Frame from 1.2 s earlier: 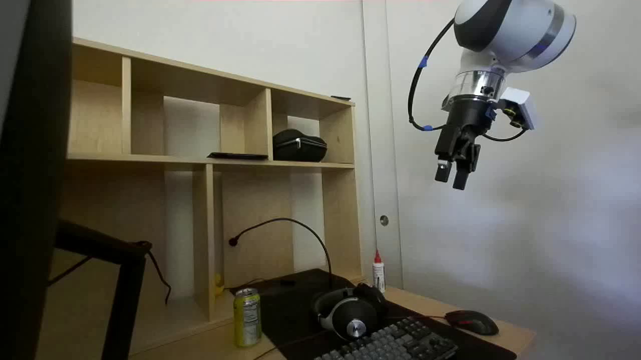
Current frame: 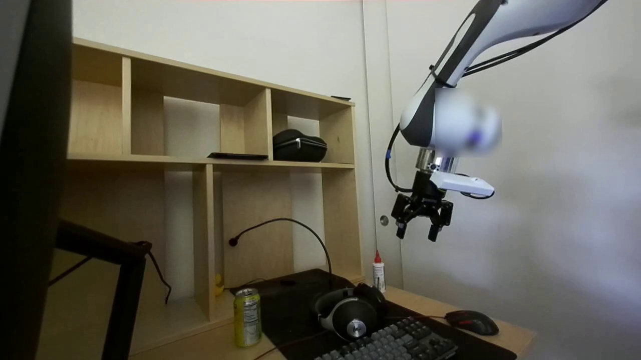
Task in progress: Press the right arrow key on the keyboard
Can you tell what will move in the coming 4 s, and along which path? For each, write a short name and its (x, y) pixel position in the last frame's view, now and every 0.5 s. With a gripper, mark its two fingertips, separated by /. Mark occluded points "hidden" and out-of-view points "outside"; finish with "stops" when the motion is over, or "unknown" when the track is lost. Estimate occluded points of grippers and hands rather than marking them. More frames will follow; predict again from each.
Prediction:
gripper: (430, 240)/(402, 238) (483, 281)/(452, 282) (493, 290)/(461, 294) (505, 319)/(471, 326) (492, 326)/(456, 330) (494, 330)/(457, 335) (487, 335)/(450, 339) stops

